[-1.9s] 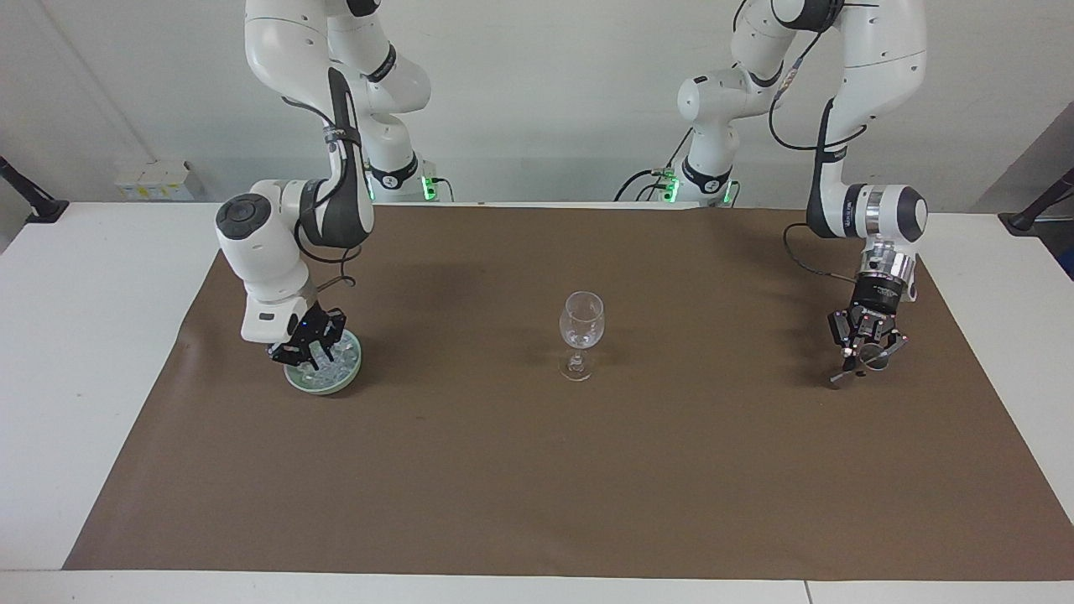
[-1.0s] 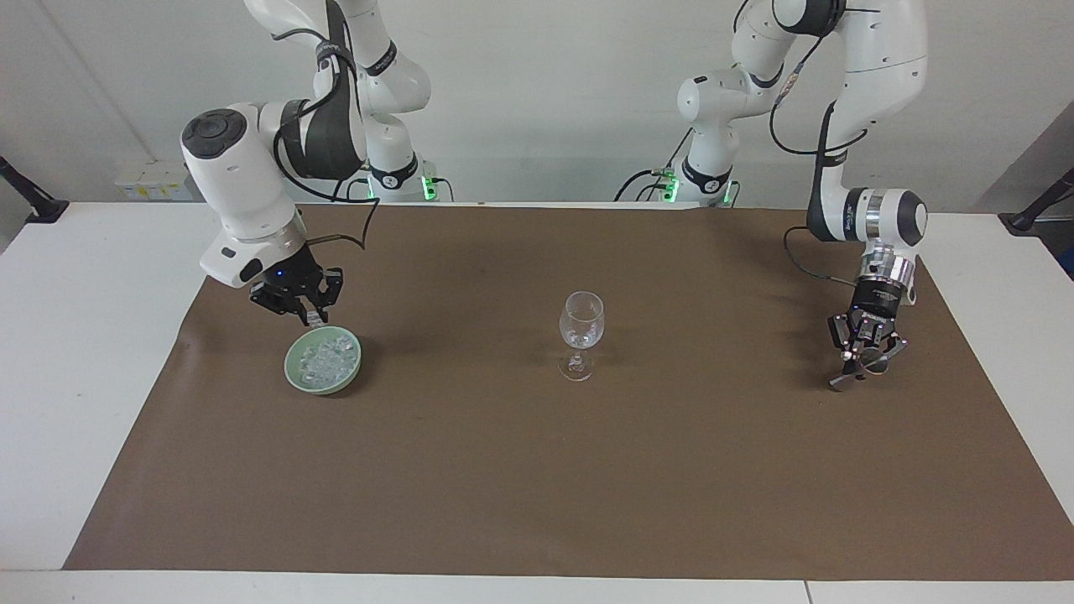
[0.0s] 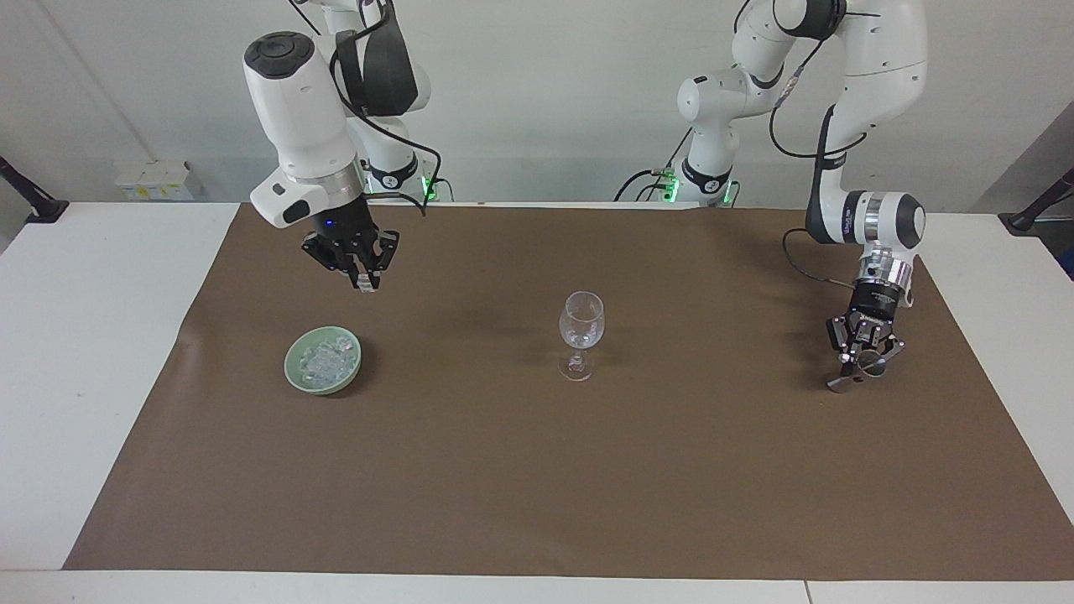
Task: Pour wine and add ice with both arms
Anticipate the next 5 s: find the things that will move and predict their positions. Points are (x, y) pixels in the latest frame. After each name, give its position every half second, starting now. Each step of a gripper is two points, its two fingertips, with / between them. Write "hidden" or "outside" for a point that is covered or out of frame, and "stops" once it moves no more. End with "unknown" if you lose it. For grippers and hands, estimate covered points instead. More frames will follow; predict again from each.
clear ice cube: (364, 284) (385, 274) (419, 273) (470, 280) (539, 284) (558, 287) (569, 286) (575, 289) (585, 298) (584, 305) (585, 313)
robot's right gripper: (356, 285)/(371, 285) (386, 272)/(401, 272) (422, 274)/(437, 275) (473, 281)/(488, 280) (529, 286)/(544, 284) (558, 287)/(572, 285) (562, 289)/(576, 287) (571, 293)/(585, 291) (580, 299)/(594, 297) (579, 309)/(593, 306) (577, 309)/(595, 306)

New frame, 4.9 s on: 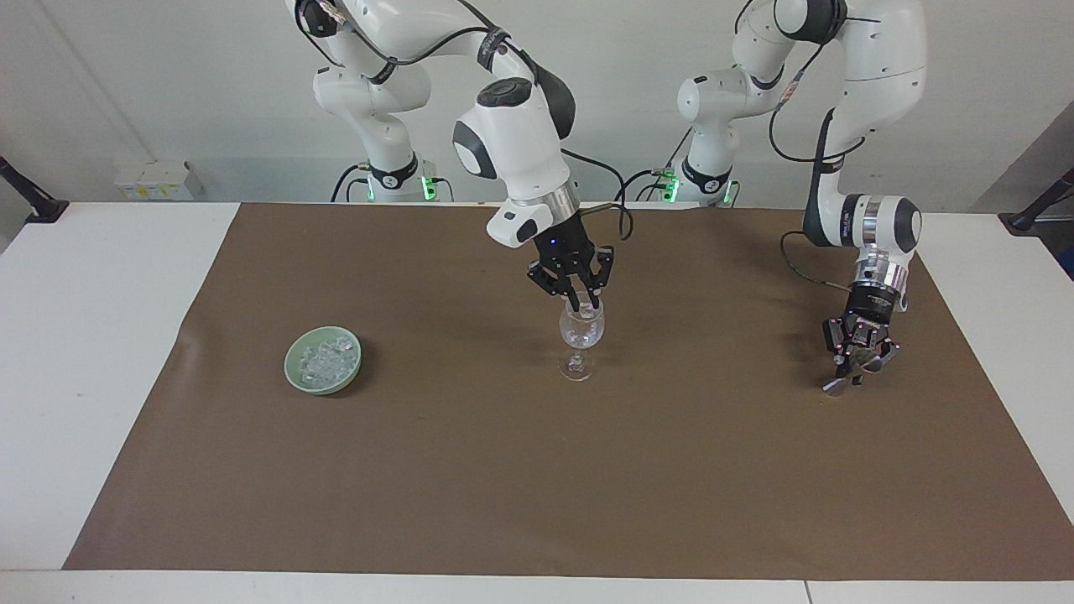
clear ice cube: (586, 310) (581, 332) stops
robot's left gripper: (859, 384)/(842, 378) (863, 385)/(839, 376) (870, 385)/(835, 372) (879, 384)/(830, 365) (890, 380)/(838, 361) (909, 370)/(853, 354) (909, 361)/(847, 345) (918, 353)/(853, 337) (901, 349)/(853, 332) (878, 332)/(867, 312) (839, 305)/(867, 284)
robot's right gripper: (577, 309)/(595, 306) (568, 308)/(604, 302) (541, 311)/(594, 303) (475, 295)/(531, 297) (372, 268)/(430, 278) (295, 247)/(355, 257) (240, 212)/(300, 219) (216, 206)/(277, 212) (208, 206)/(269, 212) (224, 200)/(284, 205) (229, 201)/(289, 206)

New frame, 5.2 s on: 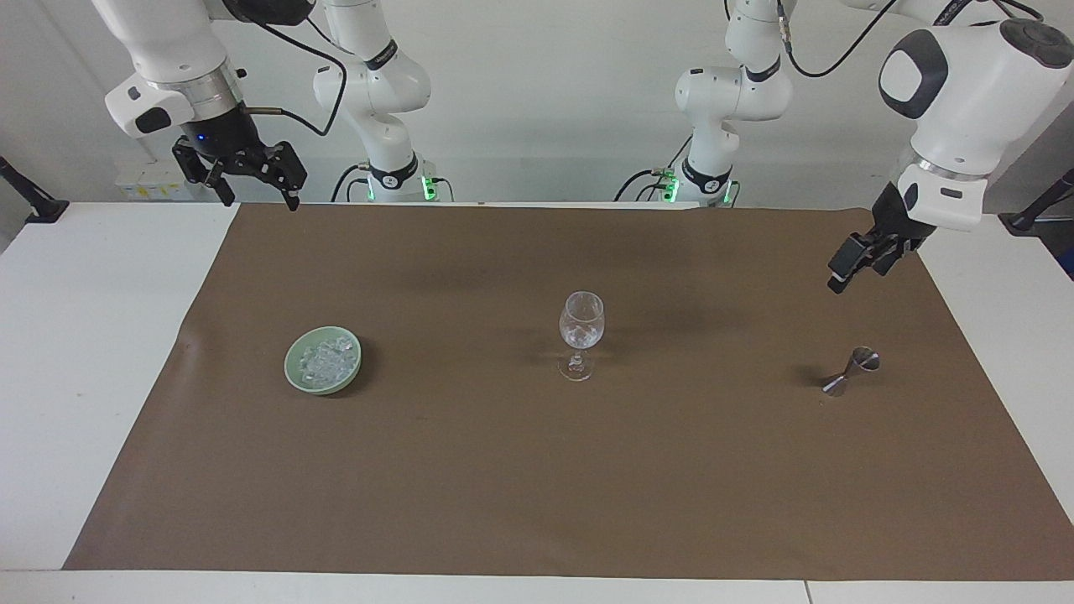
robot's left gripper: (835, 290)/(875, 273) (844, 277)/(889, 263) (852, 270)/(897, 256) (850, 266)/(895, 253) (854, 244)/(909, 240) (847, 240)/(905, 236) (839, 239)/(897, 235) (833, 243)/(890, 239) stops

